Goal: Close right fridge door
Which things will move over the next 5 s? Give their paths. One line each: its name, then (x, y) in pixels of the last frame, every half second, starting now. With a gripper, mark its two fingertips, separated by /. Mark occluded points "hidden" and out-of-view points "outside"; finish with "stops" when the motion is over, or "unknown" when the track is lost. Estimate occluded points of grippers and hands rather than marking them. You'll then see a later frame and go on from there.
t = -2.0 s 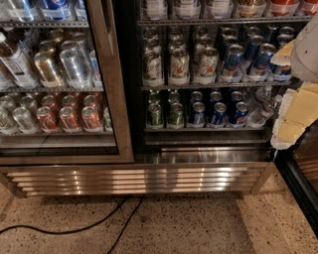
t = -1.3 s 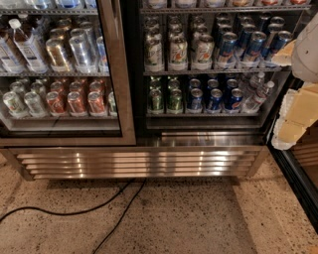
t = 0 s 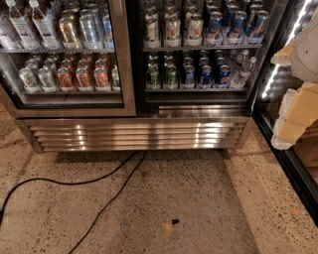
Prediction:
glass fridge door with steel frame: (292, 106) (253, 87) (198, 75) (132, 69) (107, 69) stops
robot gripper: (272, 61)/(278, 146) (272, 61)/(278, 146) (272, 61)/(278, 146) (271, 61)/(278, 146) (272, 60)/(277, 144) (248, 63)/(249, 139) (220, 63)/(219, 129) (200, 60)/(198, 118) (203, 57)/(199, 110) (202, 51)/(194, 91) (199, 53)/(188, 85)

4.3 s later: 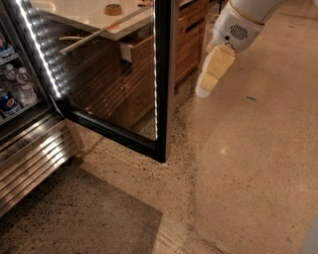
glass fridge door with steel frame: (107, 69) (107, 69) (107, 69) (107, 69) (107, 69) (103, 75) (101, 81) (134, 84) (150, 82) (159, 76) (167, 70)
robot gripper: (207, 50)/(201, 95) (198, 53)/(188, 86) (199, 53)/(188, 84) (198, 62)/(191, 80) (196, 71)/(193, 75) (197, 69)/(195, 73) stops

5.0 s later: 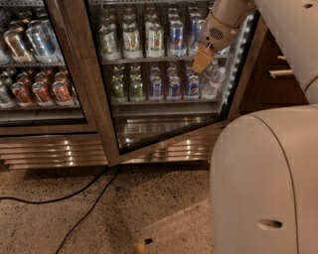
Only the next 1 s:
glass fridge door with steel frame: (167, 70) (198, 73) (228, 75)

